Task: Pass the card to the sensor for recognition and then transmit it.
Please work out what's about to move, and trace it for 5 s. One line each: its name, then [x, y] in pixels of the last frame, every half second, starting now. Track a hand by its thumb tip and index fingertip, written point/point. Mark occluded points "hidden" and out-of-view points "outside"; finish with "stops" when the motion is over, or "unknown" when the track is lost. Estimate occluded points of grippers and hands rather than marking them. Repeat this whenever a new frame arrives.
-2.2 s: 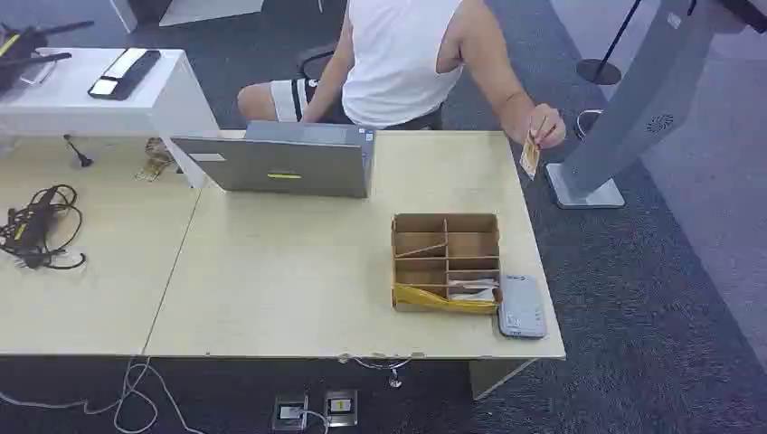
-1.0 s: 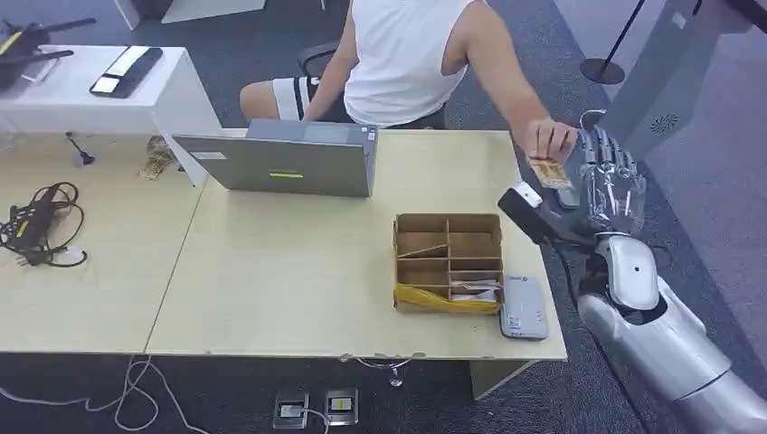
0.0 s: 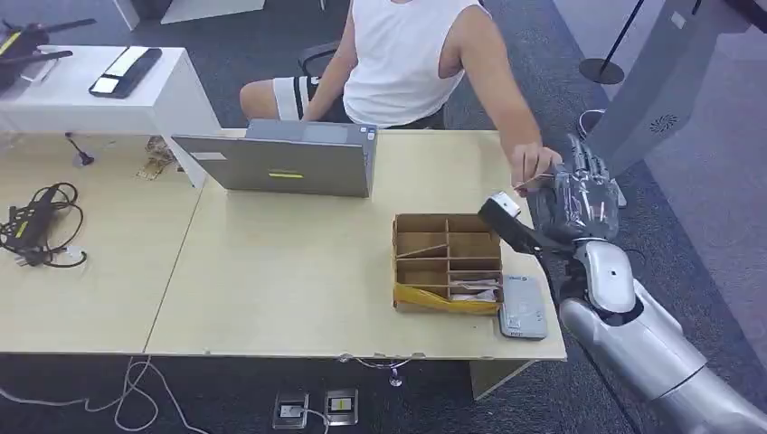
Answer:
yellow printed card: [533, 181] [543, 194] [569, 233] [548, 270] [540, 286] [532, 302] [529, 308] [530, 307] [534, 300] [560, 249] [569, 171]
robot hand: [543, 185]/[555, 168] [552, 194]/[555, 171] [573, 236]/[584, 216] [552, 271]/[564, 253] [547, 287]/[551, 272] [542, 303]/[538, 291] [541, 309]/[534, 299] [541, 309]/[534, 299] [543, 303]/[537, 292] [566, 253]/[570, 237] [576, 174]/[592, 151]
human hand on the right: [520, 189]/[529, 181] [451, 168]/[460, 179] [441, 187]/[448, 197] [440, 189]/[448, 199] [440, 190]/[448, 200] [440, 191]/[448, 200] [440, 192]/[448, 200] [440, 192]/[449, 201] [442, 192]/[450, 202] [450, 190]/[459, 203] [477, 174]/[488, 183]

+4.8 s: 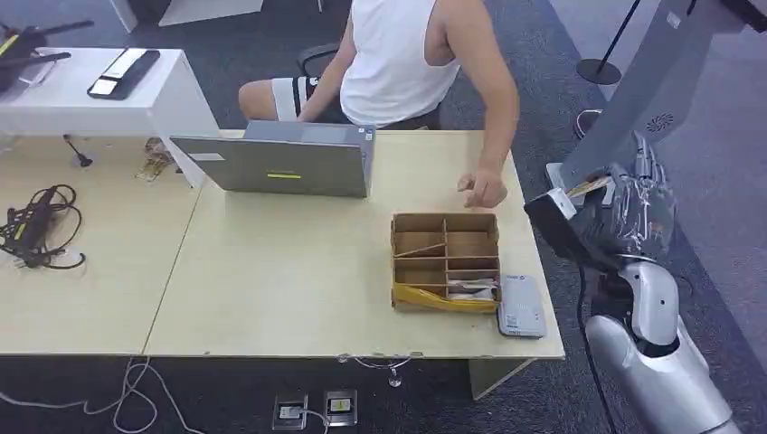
yellow printed card: [588, 187] [539, 146] [522, 148] [467, 168] [434, 193] stops
black smartphone: [123, 73] [123, 73] [123, 73] [123, 73] [123, 73] [123, 73] [123, 73] [119, 73] [191, 33] [238, 6] hidden
robot hand: [596, 193]/[612, 170] [547, 146]/[560, 122] [530, 150]/[541, 126] [532, 171]/[553, 107] [523, 184]/[542, 99] [405, 244]/[415, 153] [396, 292]/[402, 205] [422, 306]/[440, 225] [436, 306]/[459, 235] [445, 307]/[470, 242] [447, 306]/[469, 243]
human hand on the left: [298, 125]/[292, 132] [300, 125]/[294, 132] [301, 125]/[295, 132] [298, 125]/[292, 132] [297, 125]/[291, 132] [296, 123]/[287, 129] [261, 110]/[240, 108] [140, 67]/[98, 59] [211, 44]/[184, 30] [256, 24]/[242, 14] [231, 20]/[215, 26]
human hand on the right: [459, 188]/[469, 204] [504, 153]/[518, 152] [507, 152]/[521, 149] [457, 166]/[469, 173] [437, 188]/[450, 198] [446, 190]/[452, 201] stops

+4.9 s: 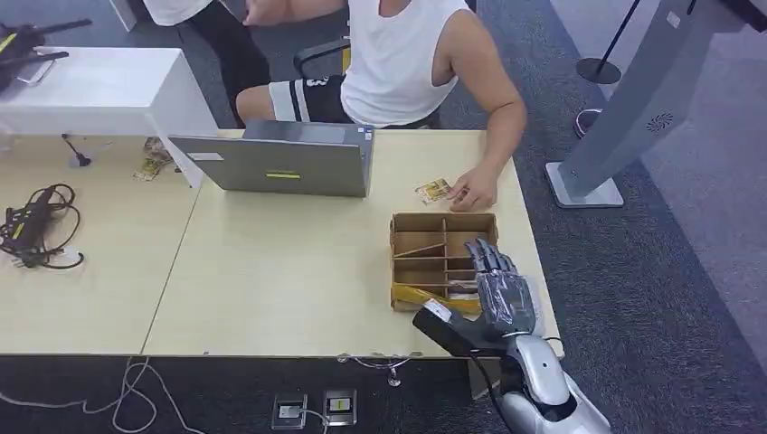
pale printed card: [472, 284] [472, 284] [470, 284] [467, 282] [473, 268] [503, 205] [518, 158] [514, 142] [498, 178] [477, 239] [464, 276]
black smartphone: hidden [121, 54] [116, 74] stops
robot hand: [445, 306]/[467, 243] [459, 308]/[475, 242] [467, 289]/[473, 266] [472, 287]/[474, 267] [483, 269]/[485, 252] [512, 208]/[518, 189] [527, 160]/[534, 138] [526, 150]/[532, 120] outside outside outside
human hand on the left: [251, 12]/[244, 23] [151, 54]/[99, 40] [186, 44]/[132, 24] [264, 73]/[242, 66] [298, 121]/[284, 122] [298, 121]/[284, 122] [299, 121]/[285, 122] [300, 121]/[285, 122] [300, 122]/[287, 123] stops
human hand on the right: [446, 195]/[452, 206] [446, 195]/[452, 206] [446, 194]/[452, 206] [447, 196]/[453, 206] [452, 195]/[457, 206] [466, 185]/[472, 198] [488, 163]/[500, 166] [500, 151]/[517, 153] [493, 184]/[506, 192] [482, 240]/[485, 249] [476, 273]/[472, 284]

